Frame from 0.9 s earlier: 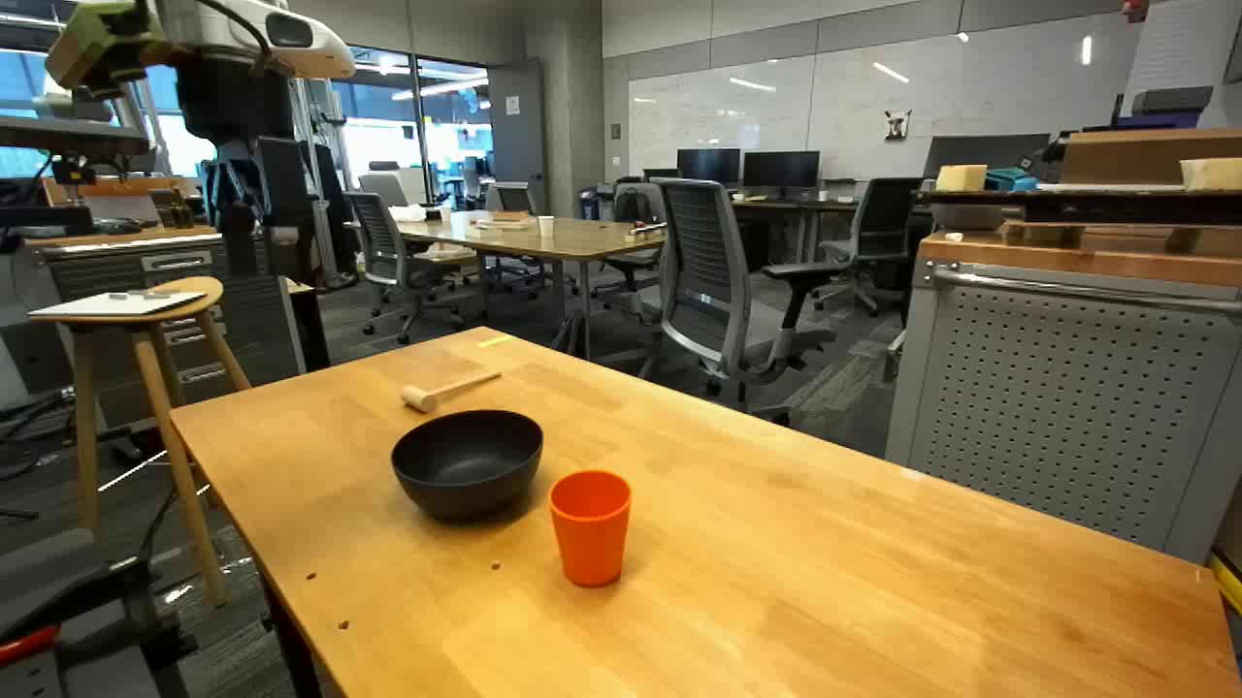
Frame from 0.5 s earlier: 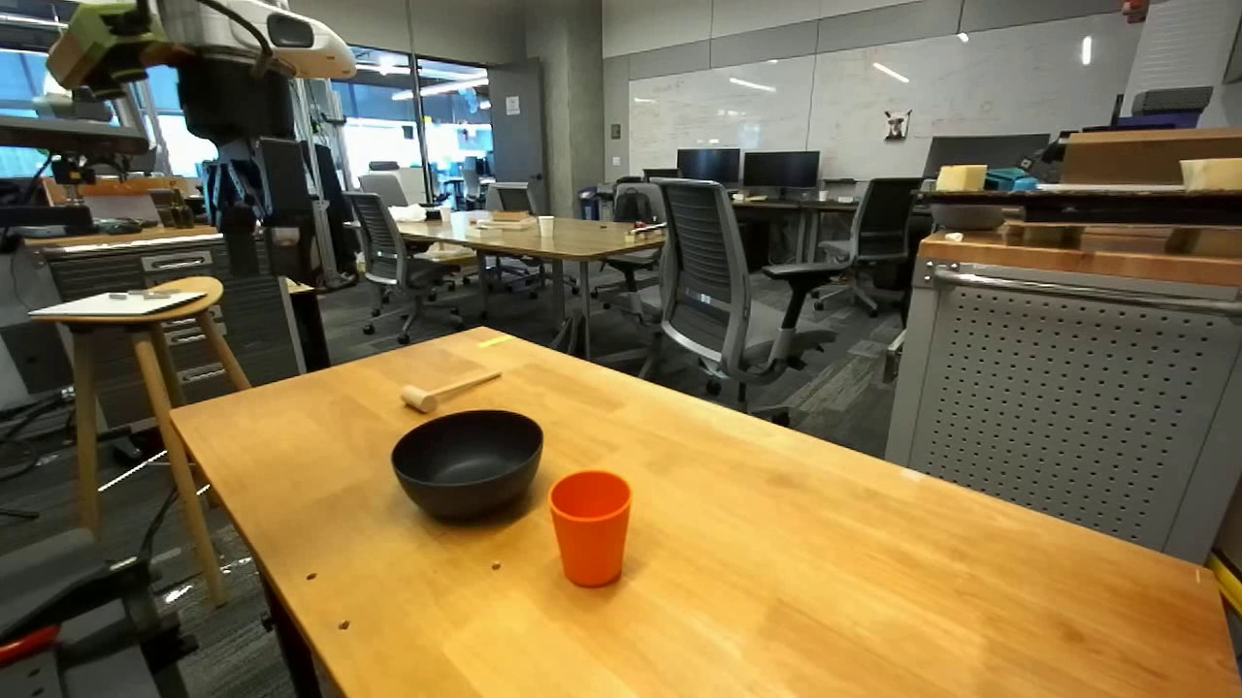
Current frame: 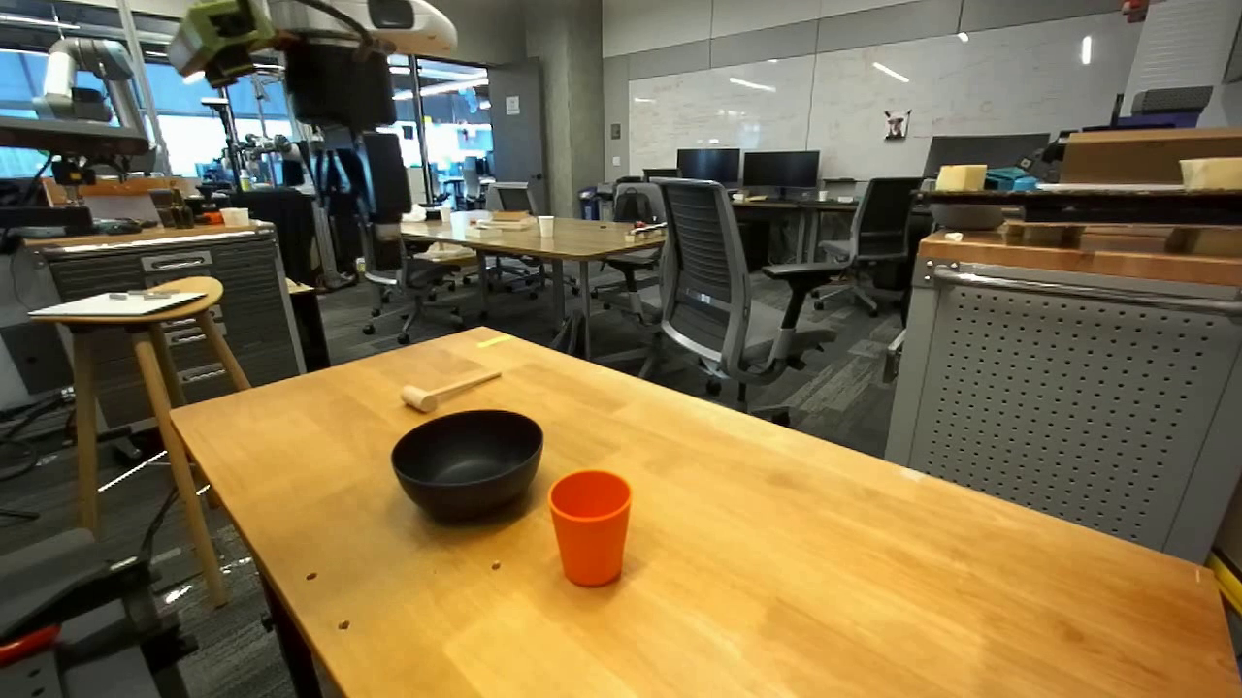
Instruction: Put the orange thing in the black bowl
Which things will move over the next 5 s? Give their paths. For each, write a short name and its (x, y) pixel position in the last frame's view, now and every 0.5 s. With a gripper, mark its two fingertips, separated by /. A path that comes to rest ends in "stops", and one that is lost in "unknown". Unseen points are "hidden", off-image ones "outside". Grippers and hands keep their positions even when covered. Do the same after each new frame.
orange plastic cup: (590, 527) (590, 527) (594, 527) (597, 526) (591, 521) (573, 512) (536, 442) (467, 366) (437, 404) (469, 447) (474, 454)
gripper: (388, 268)/(352, 260) (497, 359)/(464, 328) (556, 435)/(525, 395) (604, 484)/(564, 445) (619, 511)/(593, 485) (588, 509)/(586, 506) (540, 420)/(539, 418) (453, 318)/(453, 316) (428, 384)/(428, 382) (466, 427)/(464, 426) (474, 427)/(456, 409)

